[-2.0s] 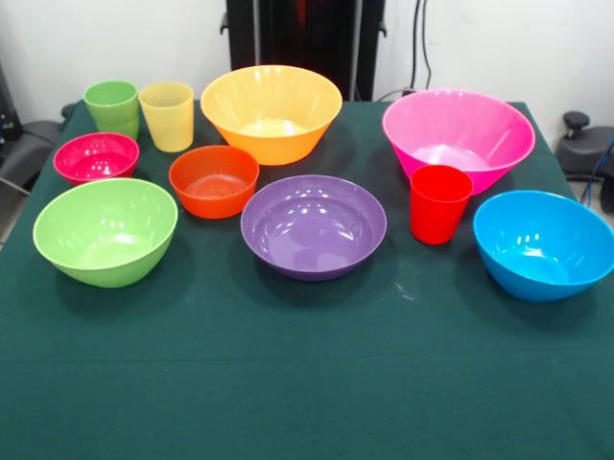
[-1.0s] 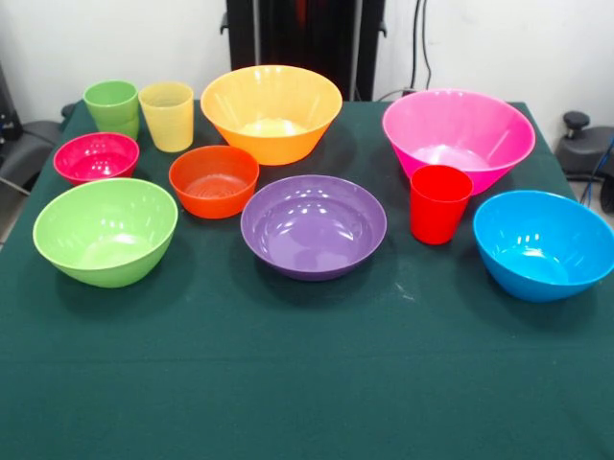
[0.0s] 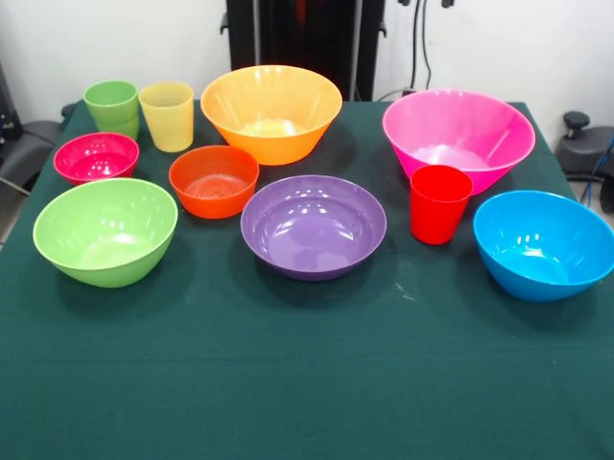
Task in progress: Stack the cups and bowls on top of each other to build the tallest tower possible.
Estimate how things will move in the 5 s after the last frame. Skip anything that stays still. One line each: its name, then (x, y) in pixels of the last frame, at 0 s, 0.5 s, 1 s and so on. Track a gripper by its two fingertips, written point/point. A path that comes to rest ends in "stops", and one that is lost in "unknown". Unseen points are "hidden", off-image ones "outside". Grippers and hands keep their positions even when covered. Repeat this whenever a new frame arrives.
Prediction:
gripper: (447, 5)/(416, 4) (446, 5)/(414, 3) (445, 4)/(414, 3) (445, 4)/(414, 3) (455, 12)/(424, 10) (469, 21)/(440, 19) (487, 33)/(458, 31) (488, 34)/(458, 31) (486, 37)/(456, 34) (488, 36)/(458, 33) (498, 33)/(468, 30)

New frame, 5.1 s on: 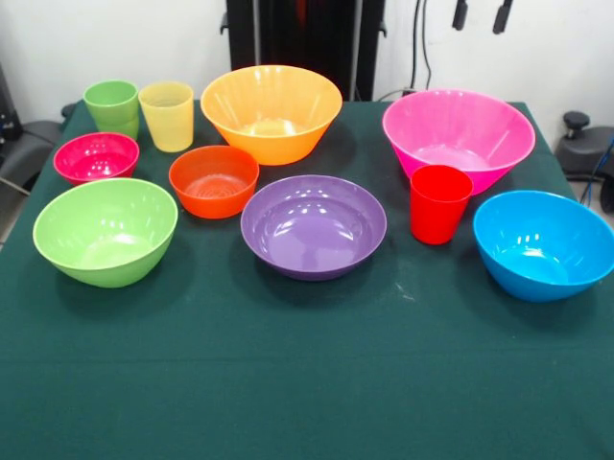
gripper: (498, 32)/(468, 29) (488, 32)/(459, 28) (486, 31)/(457, 27) (486, 30)/(457, 26) (487, 29)/(458, 25) (481, 33)/(451, 29) (480, 34)/(450, 30) (464, 50)/(434, 46) (393, 82)/(363, 76) (336, 115)/(306, 109) (329, 114)/(298, 109)

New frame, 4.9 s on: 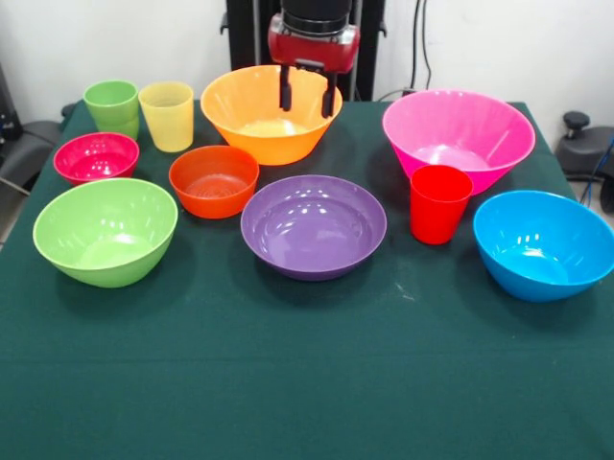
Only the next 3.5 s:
gripper: (325, 116)/(295, 111) (342, 114)/(310, 110) (362, 124)/(330, 121) (373, 141)/(343, 140) (367, 147)/(338, 147) (349, 145)/(319, 143) (345, 141)/(314, 139) (343, 142)/(311, 139)

